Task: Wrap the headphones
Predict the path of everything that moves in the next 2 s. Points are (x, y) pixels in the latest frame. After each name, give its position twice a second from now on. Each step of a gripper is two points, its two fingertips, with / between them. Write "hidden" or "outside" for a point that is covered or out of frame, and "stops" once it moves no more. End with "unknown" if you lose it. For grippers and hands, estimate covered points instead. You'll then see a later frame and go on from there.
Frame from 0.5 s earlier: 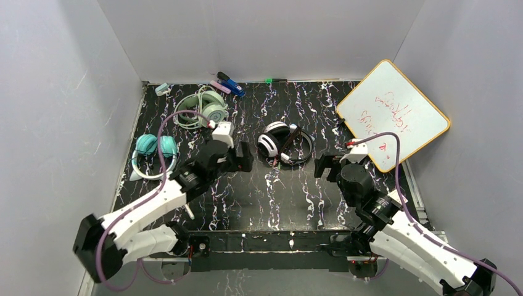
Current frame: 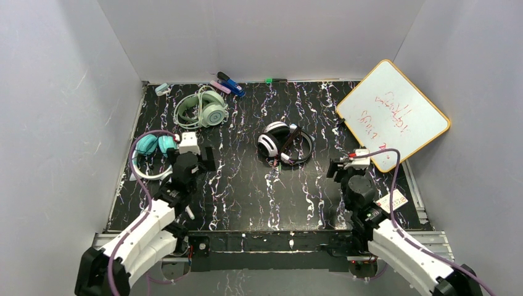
robot's left gripper: (185, 155)/(210, 154) (175, 159)/(199, 155) stops
robot's right gripper: (332, 158)/(350, 158) (339, 156)/(357, 158) (344, 147)/(362, 150) (339, 147)/(360, 149) (339, 147)/(360, 149)

